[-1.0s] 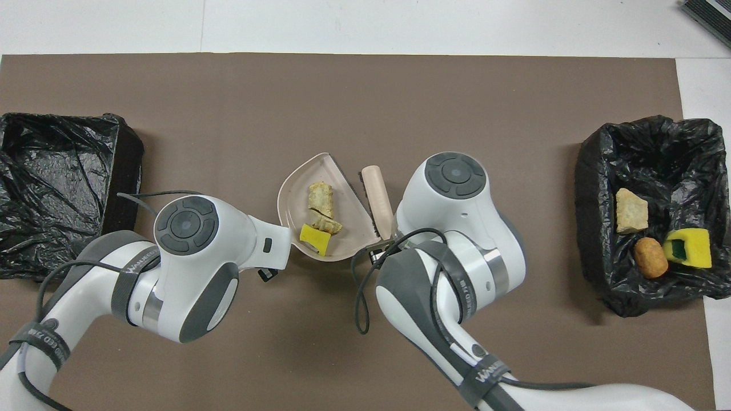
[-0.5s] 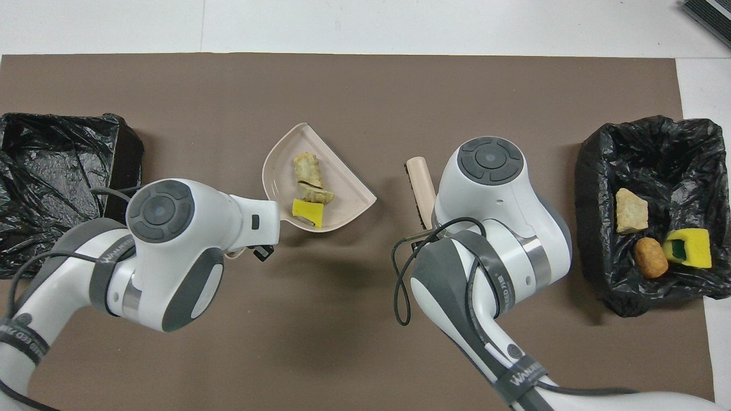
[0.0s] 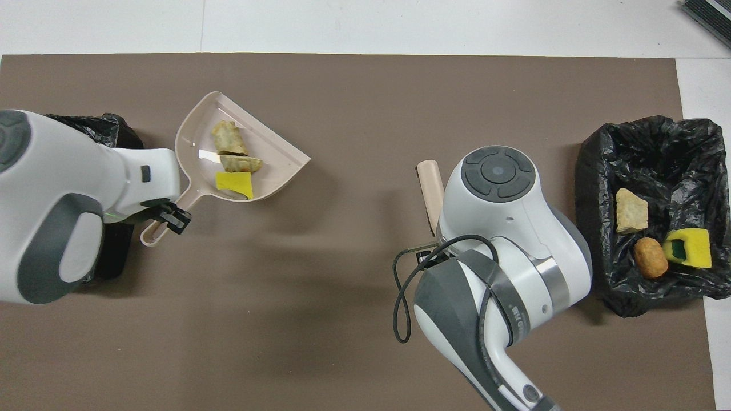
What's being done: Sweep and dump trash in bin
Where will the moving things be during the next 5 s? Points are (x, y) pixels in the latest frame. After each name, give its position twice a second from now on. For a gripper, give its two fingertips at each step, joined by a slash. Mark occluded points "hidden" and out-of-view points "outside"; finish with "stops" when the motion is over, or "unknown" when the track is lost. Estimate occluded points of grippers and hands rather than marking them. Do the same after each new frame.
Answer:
beige dustpan: (226, 168) (105, 168) (15, 191) (2, 196) (0, 188) (0, 168) (0, 152) (23, 131) (97, 119) (202, 120) (301, 135)
beige hand brush: (445, 242) (401, 277) (349, 320) (345, 325) stops
yellow sponge piece: (234, 184) (109, 193) (5, 219) hidden (7, 226) (30, 211) (44, 200) hidden hidden hidden hidden
pale angular food scrap: (228, 137) (114, 140) (20, 165) (34, 176) (57, 209) (65, 219) (66, 220) (66, 220) (66, 220) hidden hidden
pale rounded food scrap: (240, 163) (117, 170) (17, 195) (22, 208) (55, 245) (64, 256) stops
robot's left gripper: (182, 215)/(168, 206) (44, 224)/(31, 214) outside outside outside outside outside outside outside (160, 176)/(143, 168) (302, 190)/(286, 186)
robot's right gripper: (458, 267)/(445, 269) (415, 300)/(403, 302) (357, 348)/(345, 348) (362, 347)/(328, 348) (388, 310)/(339, 306) (446, 260)/(395, 258) (516, 216)/(463, 219) (605, 188)/(549, 193) (679, 190)/(620, 193) (690, 191)/(628, 194) (697, 193)/(637, 200)

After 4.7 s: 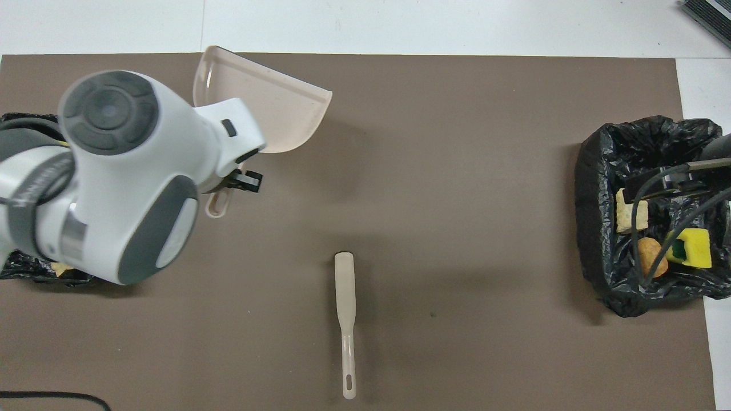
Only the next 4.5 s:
beige dustpan: (258, 123) (342, 146) (359, 169) (360, 180) stops
robot's left gripper: (233, 180)/(216, 175) (331, 193)/(316, 191) (349, 214)/(335, 212) (357, 220)/(344, 219) (360, 219)/(336, 220) (301, 192)/(257, 201) (205, 184)/(159, 190) (122, 184)/(71, 185) (62, 189)/outside (39, 193)/outside
robot's right gripper: (688, 190)/(627, 195) (699, 195)/(639, 204) (728, 200)/(662, 205) (720, 200)/(656, 205) stops

